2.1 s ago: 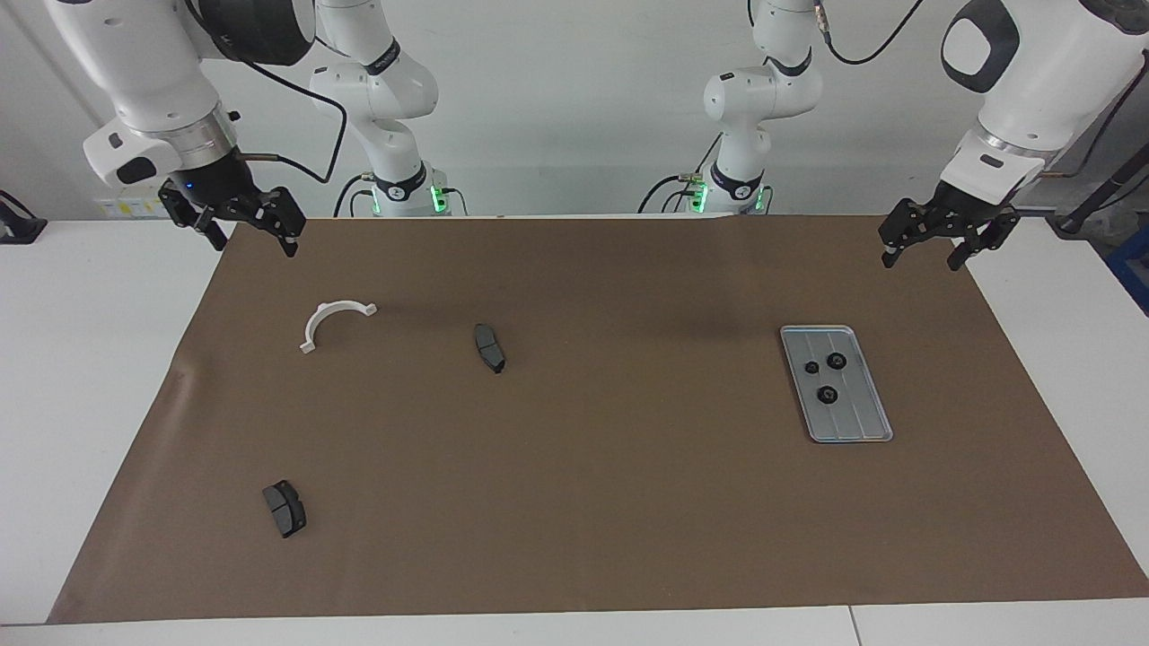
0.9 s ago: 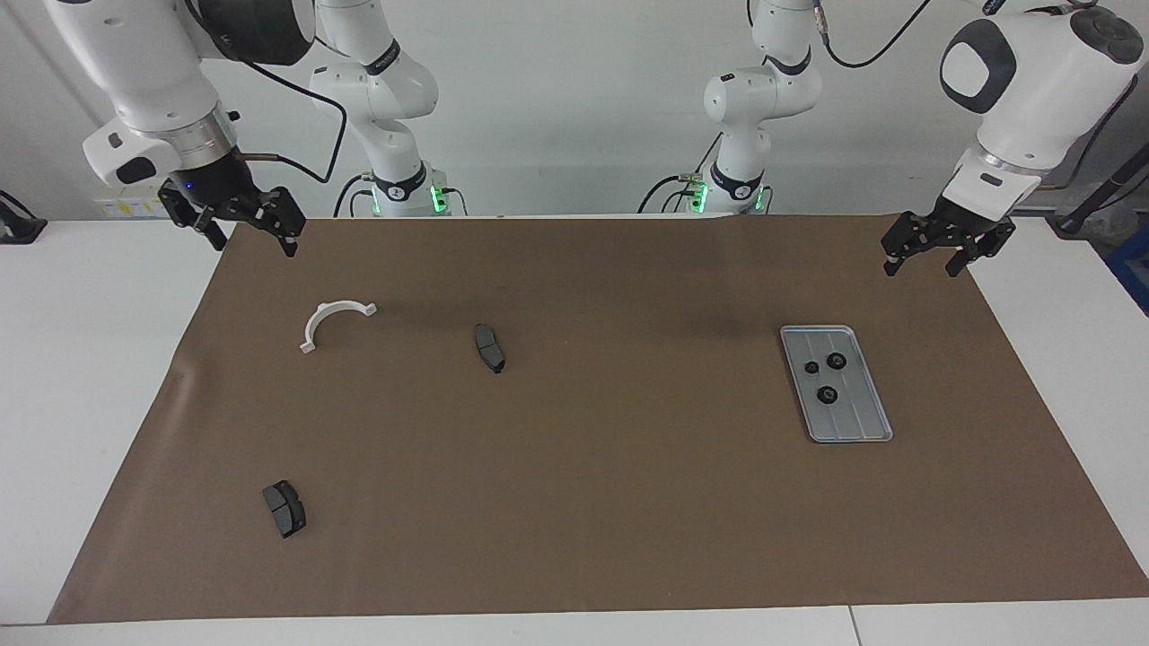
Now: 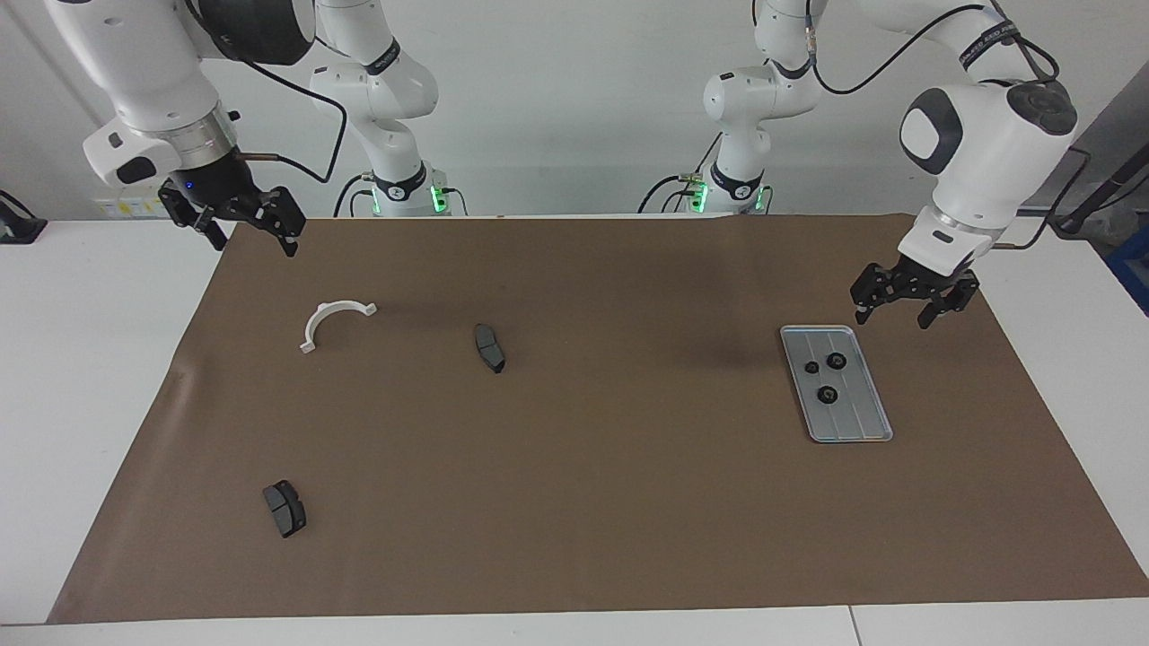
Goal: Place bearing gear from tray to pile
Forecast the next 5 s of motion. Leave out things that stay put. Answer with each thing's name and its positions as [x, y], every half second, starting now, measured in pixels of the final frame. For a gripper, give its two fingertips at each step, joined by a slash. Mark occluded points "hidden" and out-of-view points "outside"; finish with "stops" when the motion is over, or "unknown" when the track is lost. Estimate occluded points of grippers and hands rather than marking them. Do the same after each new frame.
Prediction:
right gripper: [860, 321]/[923, 327] [826, 363]/[881, 370] [806, 383]/[860, 386] [797, 399]/[847, 398] [806, 406]/[851, 398] [813, 408]/[855, 398] [811, 408]/[852, 398] [811, 409]/[850, 400] [812, 406]/[845, 400] [809, 404]/[837, 400] [808, 404]/[832, 400]

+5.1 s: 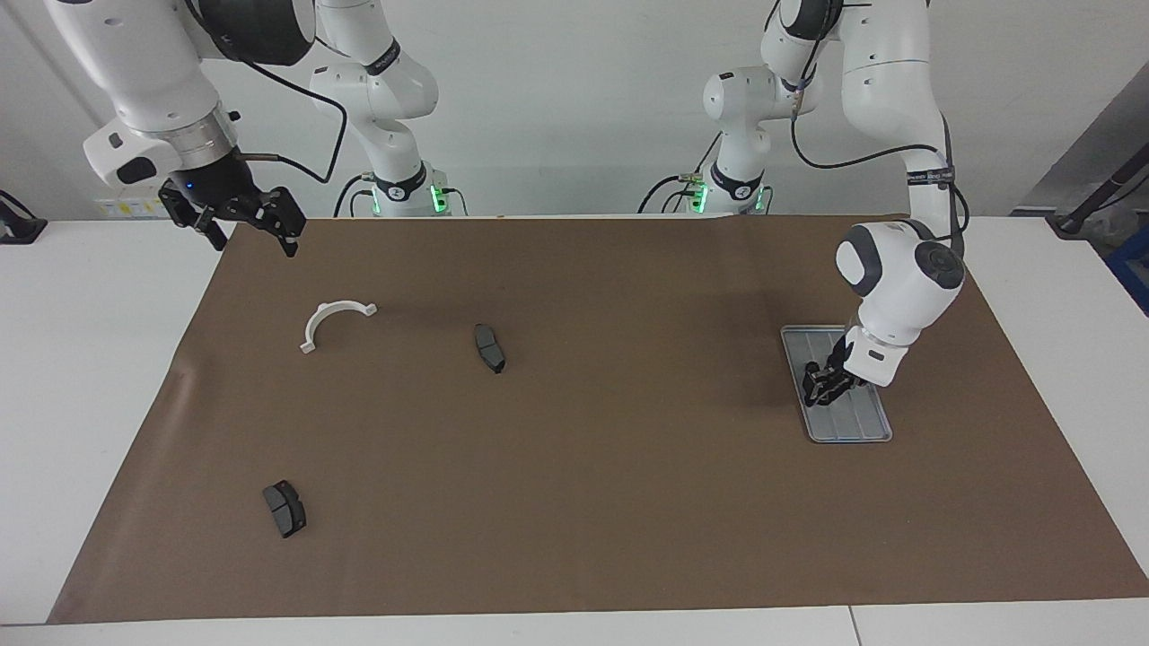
black bearing gear: [826, 395] [822, 397] [819, 396] [743, 385] [660, 366] [601, 361] [576, 366] stops
left gripper: [221, 248]/[291, 253] [221, 248]/[291, 253] [221, 248]/[291, 253] [221, 248]/[291, 253] [211, 248]/[281, 254] [198, 250]/[269, 257] [192, 254]/[263, 262] [208, 268]/[278, 275] [313, 313]/[380, 317] [478, 359]/[538, 363] [532, 365]/[587, 368]
right gripper: [808, 404]/[831, 400] [810, 402]/[828, 402] [808, 402]/[825, 402] [736, 387]/[750, 391] [651, 367]/[667, 371] [591, 355]/[614, 351] [574, 359]/[608, 345] [622, 373]/[661, 355] [723, 375]/[761, 362] [803, 368]/[838, 364] [808, 366]/[839, 364]

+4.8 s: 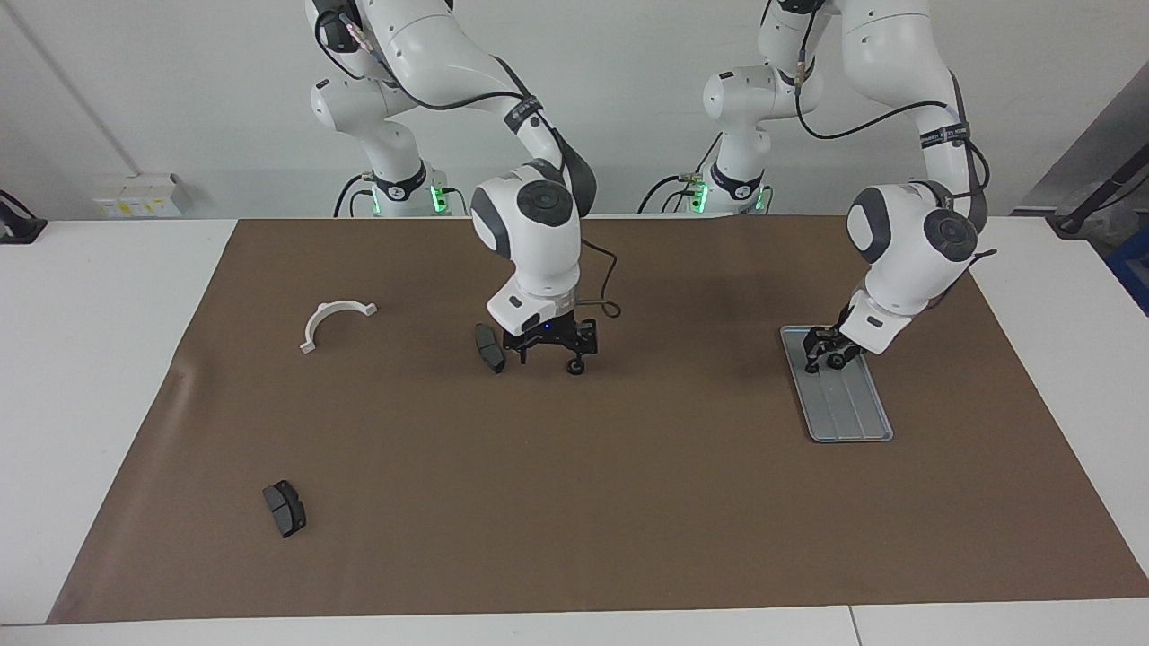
black bearing gear: [576, 366] [576, 366] [576, 366] [576, 366] [576, 366] [576, 366] [577, 367] [540, 371] [446, 385] [361, 407] [326, 426]
small black bearing gear: [812, 368] [812, 368] [812, 368] [812, 368] [812, 368] [812, 368] [811, 369] [805, 373] [764, 369] [671, 353] [595, 354]
left gripper: [522, 362]/[580, 366] [548, 370]/[600, 371] [551, 368]/[596, 370] [560, 371]/[596, 373] [560, 371]/[596, 373] [562, 371]/[593, 373] [568, 372]/[588, 372] [531, 376]/[551, 376] [436, 389]/[456, 390] [350, 412]/[370, 413] [308, 428]/[338, 431]
right gripper: [810, 366]/[840, 364] [806, 366]/[837, 362] [808, 372]/[829, 364] [802, 375]/[822, 366] [802, 374]/[821, 367] [802, 373]/[819, 368] [804, 374]/[818, 370] [800, 376]/[812, 373] [758, 372]/[772, 370] [665, 355]/[680, 354] [591, 352]/[613, 351]

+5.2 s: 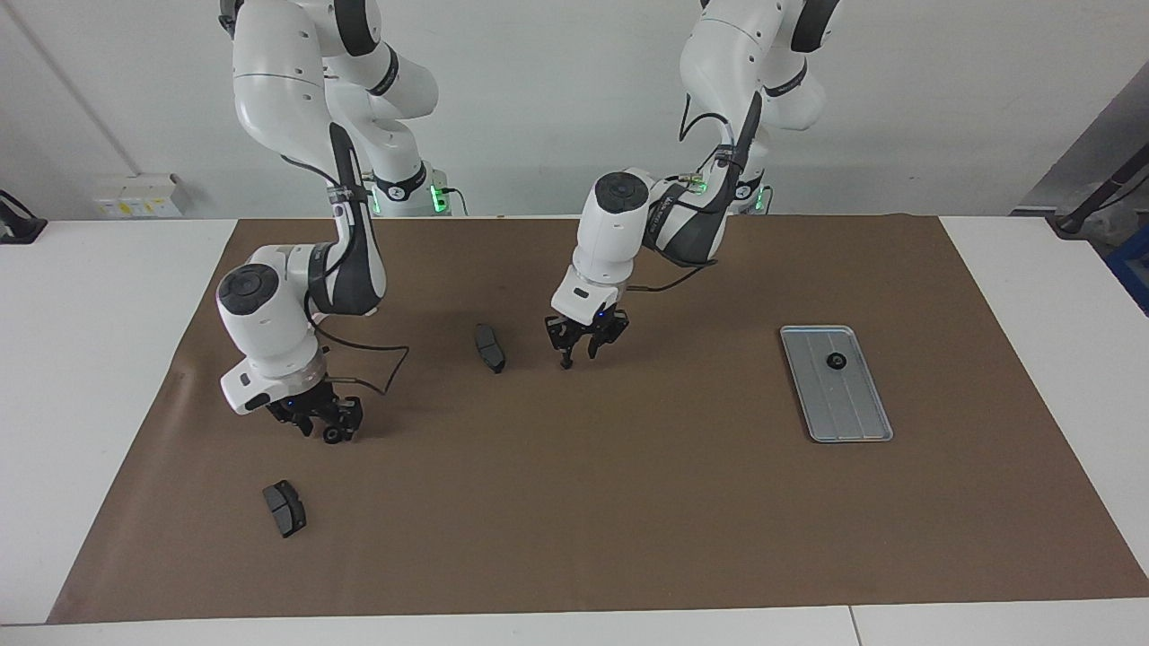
left gripper: [307, 432]/[347, 438] [282, 403]/[341, 408] [368, 367]/[430, 370] [479, 352]/[537, 353] [532, 354]/[584, 351] [539, 358]/[588, 356] [543, 359]/[577, 357] [547, 359]/[573, 357] stops
right gripper: [566, 357]/[592, 355] [606, 377]/[648, 366] [718, 374]/[758, 363] [800, 361]/[837, 358] [823, 360]/[856, 357] [828, 359]/[858, 356] [827, 363]/[851, 359] [826, 364]/[848, 362] [823, 366]/[843, 364] stops

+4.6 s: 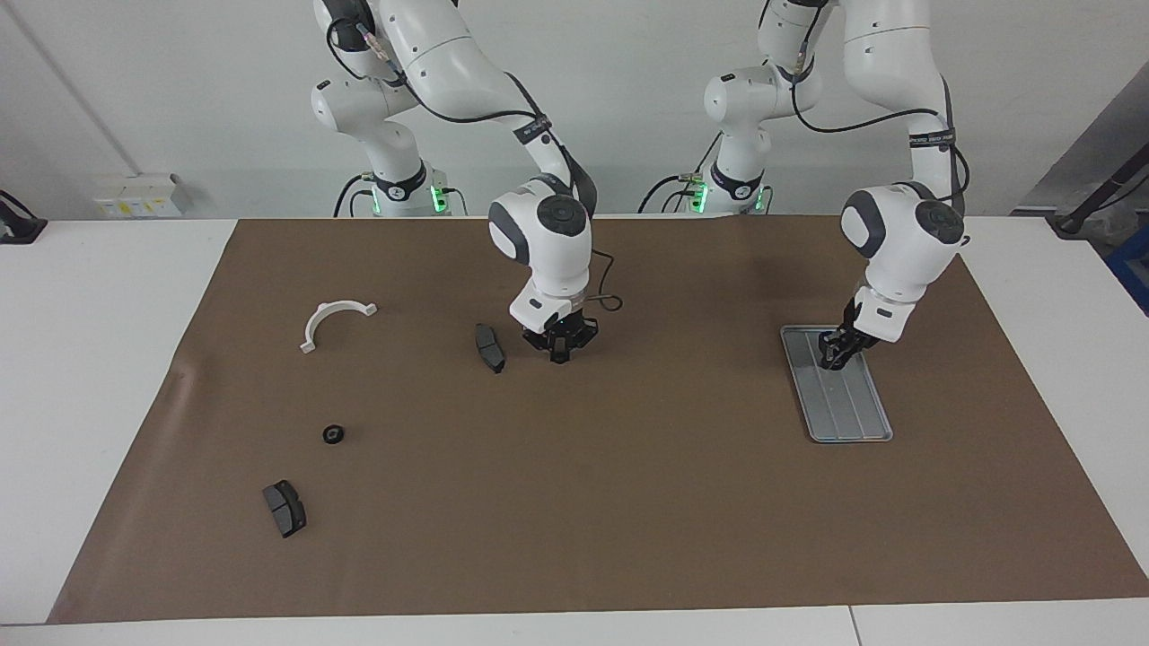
small black bearing gear: [558, 357] [557, 358] [398, 416] [372, 438] [385, 460] [391, 468] stops
black bearing gear: [833, 362] [830, 364] [681, 348] [634, 340] [606, 364] [596, 375] stops
left gripper: [553, 361]/[567, 359] [552, 361]/[566, 359] [391, 420]/[407, 418] [365, 441]/[381, 440] [378, 463]/[394, 461] [367, 460]/[407, 460] [448, 399]/[506, 399] [548, 368]/[603, 366] [568, 373]/[616, 371] [575, 379]/[612, 377] [579, 378]/[611, 376]
right gripper: [822, 366]/[840, 366] [821, 368]/[839, 368] [674, 350]/[690, 352] [625, 342]/[643, 344] [589, 351]/[620, 349] [612, 364]/[650, 356] [756, 336]/[796, 327] [854, 276]/[898, 267] [864, 268]/[916, 259] [866, 275]/[924, 267] [866, 276]/[924, 267]

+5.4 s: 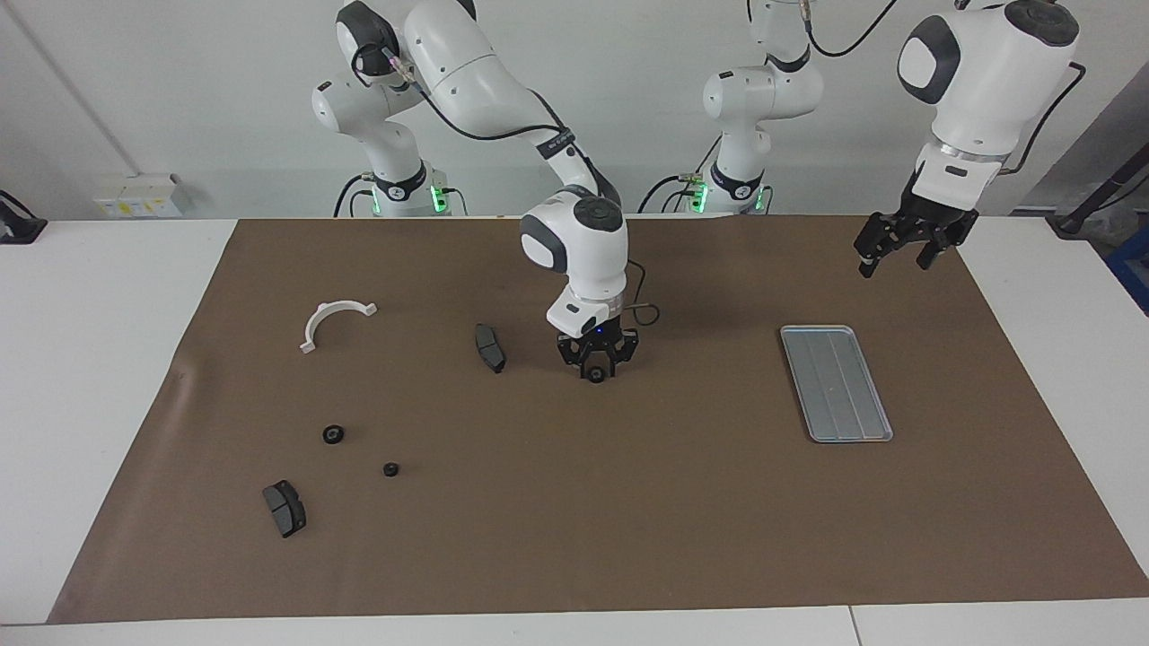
black bearing gear: [596, 375] [596, 375] [595, 375] [537, 379] [484, 379] [367, 393] [375, 390] stops
left gripper: [582, 377]/[612, 375] [585, 377]/[608, 375] [584, 377]/[606, 375] [528, 380]/[550, 380] [473, 379]/[495, 379] [356, 393]/[378, 393] [351, 390]/[390, 388] [334, 388]/[390, 386] [285, 357]/[347, 360] [223, 295]/[289, 303] [217, 282]/[284, 291]

